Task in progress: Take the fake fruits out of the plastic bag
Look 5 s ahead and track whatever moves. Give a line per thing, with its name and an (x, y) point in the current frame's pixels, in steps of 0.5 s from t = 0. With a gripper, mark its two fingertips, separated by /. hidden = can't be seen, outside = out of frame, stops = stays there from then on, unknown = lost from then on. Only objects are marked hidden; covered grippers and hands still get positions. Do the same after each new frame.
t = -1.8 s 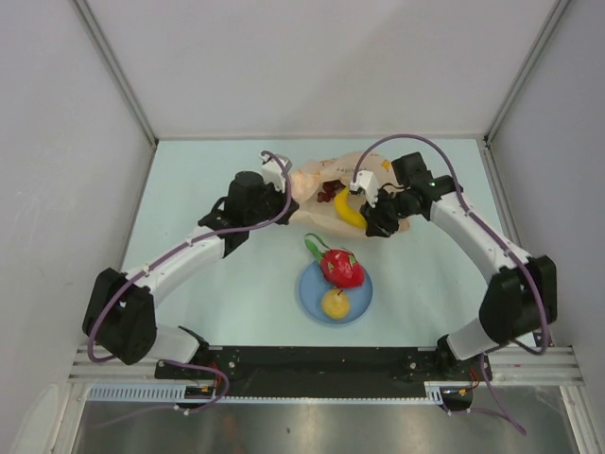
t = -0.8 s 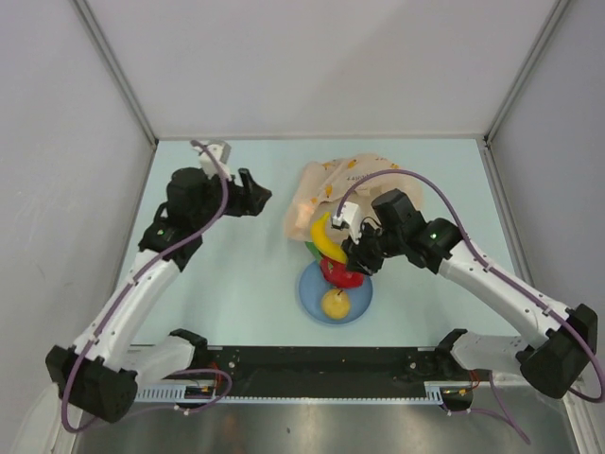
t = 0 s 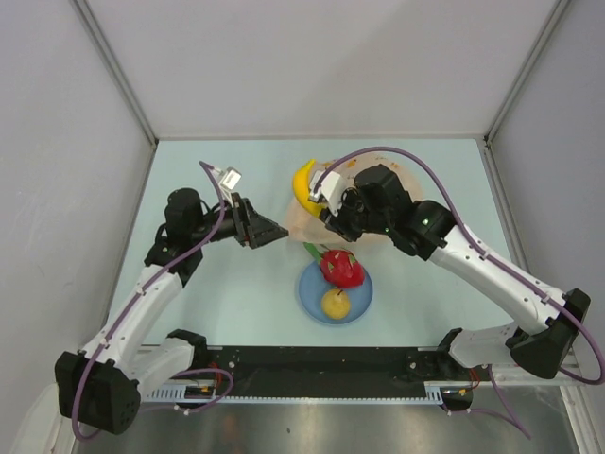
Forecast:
yellow banana: (303, 192) (294, 195) (289, 199) (277, 209) (269, 264) (280, 290) (294, 302) (307, 304) (313, 300) stops
red dragon fruit: (339, 267) (338, 266) (337, 267) (337, 268) (337, 267) (339, 269) (340, 270) (347, 274) (352, 276) stops
robot's left gripper: (277, 225)/(287, 230) (282, 203)/(289, 202) (285, 197)/(288, 195) (271, 198)/(273, 196) (254, 253)/(259, 250) (271, 287)/(277, 282) (285, 291)/(291, 287) (300, 293)/(305, 288) (305, 290)/(311, 284) (303, 287)/(312, 281) (301, 282)/(317, 273)
robot's right gripper: (327, 225)/(331, 216) (317, 229)/(321, 220) (311, 235)/(314, 226) (298, 257)/(309, 221) (341, 212)/(363, 187) (337, 211)/(359, 189) (344, 214)/(368, 193) (349, 208)/(373, 189) (353, 206)/(378, 187) (355, 207)/(380, 189) (353, 209)/(379, 192)

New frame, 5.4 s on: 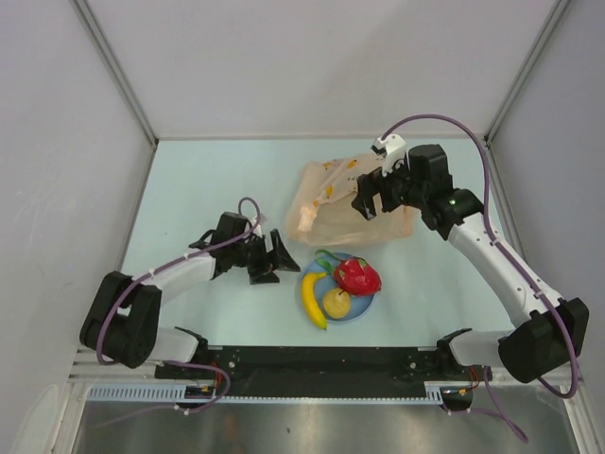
dark red grape bunch: hidden hidden hidden hidden hidden (354, 182) (353, 183) (348, 183) (340, 183) (337, 184) (335, 182)
translucent beige plastic bag: (351, 201) (351, 202) (351, 204) (351, 205) (354, 203) (360, 198) (359, 200) (356, 194) (353, 184) (349, 182) (345, 180)
robot's left gripper: (279, 279)/(298, 268) (273, 234)/(293, 240) (296, 204)/(313, 216) (296, 192)/(316, 205) (303, 212)/(323, 223) (317, 215)/(336, 227) (331, 212)/(349, 224) (345, 215)/(345, 215) (327, 173)/(327, 173) (324, 187)/(324, 187) (322, 202)/(322, 202)
robot's right gripper: (353, 203)/(378, 187) (352, 216)/(360, 208) (344, 221)/(355, 215) (345, 202)/(357, 199) (345, 197)/(357, 195) (344, 174)/(356, 174) (346, 180)/(357, 182) (348, 178)/(359, 180) (336, 188)/(346, 183) (339, 189)/(356, 178) (338, 174)/(338, 174)

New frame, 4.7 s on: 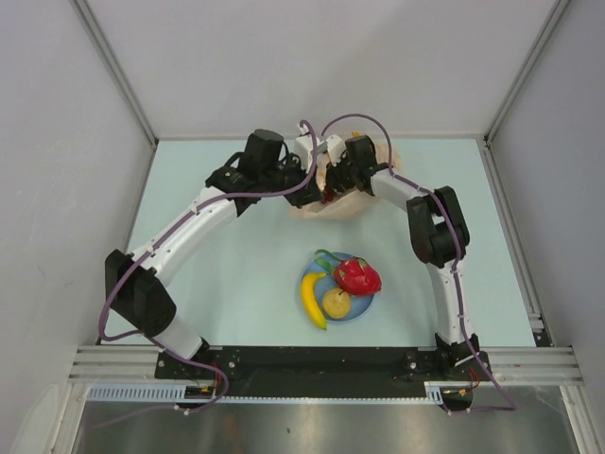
dark red grape bunch: (336, 186) (335, 177) (349, 191) (346, 181) (336, 161) (332, 181) (323, 198) (320, 224) (316, 241) (318, 247) (323, 262)
translucent beige plastic bag: (344, 181) (347, 180) (343, 194) (347, 194) (349, 179) (311, 170) (260, 170) (235, 177) stops
robot's left gripper: (323, 197)/(323, 197) (321, 198)/(321, 198) (320, 199)/(320, 199) (324, 195)/(324, 195) (313, 155)/(313, 155) (258, 143)/(258, 143) (174, 151)/(190, 150) (175, 175)/(202, 173) (177, 175)/(204, 173) (180, 176)/(207, 173) (183, 177)/(210, 175)
robot's right gripper: (334, 186)/(349, 170) (342, 175)/(342, 175) (343, 156)/(343, 156) (343, 153)/(343, 153) (341, 139)/(341, 139) (334, 134)/(334, 134) (321, 160)/(321, 160) (315, 187)/(315, 187) (313, 220)/(313, 220) (316, 228)/(316, 228) (321, 240)/(321, 240)

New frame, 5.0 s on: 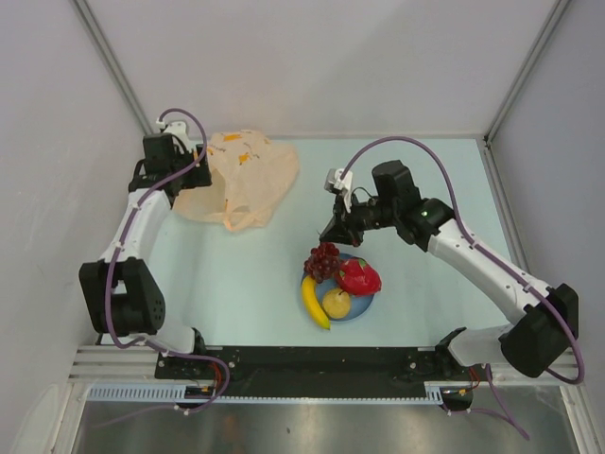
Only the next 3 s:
dark red grape bunch: (322, 262) (326, 266) (328, 270) (329, 276) (326, 279) (322, 283) (322, 283)
robot's left gripper: (183, 177)/(209, 175) (187, 177)/(213, 175) (195, 178)/(221, 176) (208, 180)/(233, 180) (210, 180)/(235, 181) (215, 172)/(241, 173) (212, 155)/(243, 162)
robot's right gripper: (320, 239)/(320, 239) (330, 246)/(330, 246) (342, 257)/(342, 257) (350, 274)/(350, 274) (357, 282)/(357, 281) (372, 260)/(374, 256) (388, 213)/(414, 211)

